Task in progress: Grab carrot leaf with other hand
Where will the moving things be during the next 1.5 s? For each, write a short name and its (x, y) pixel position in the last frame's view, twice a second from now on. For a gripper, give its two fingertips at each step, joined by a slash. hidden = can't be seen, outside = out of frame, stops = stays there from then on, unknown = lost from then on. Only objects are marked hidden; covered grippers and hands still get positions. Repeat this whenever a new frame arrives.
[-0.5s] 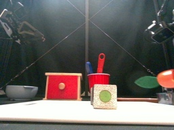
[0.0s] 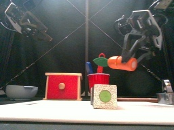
orange toy carrot with green leaf: (118, 63) (98, 55) (92, 55) (87, 56)
left gripper: (47, 30)/(51, 40) (53, 31)/(57, 41) (59, 38)/(60, 46) (65, 45)/(63, 51)
right gripper: (124, 62)/(135, 63) (104, 55)/(114, 56) (100, 55)/(109, 56) (96, 56)/(104, 56)

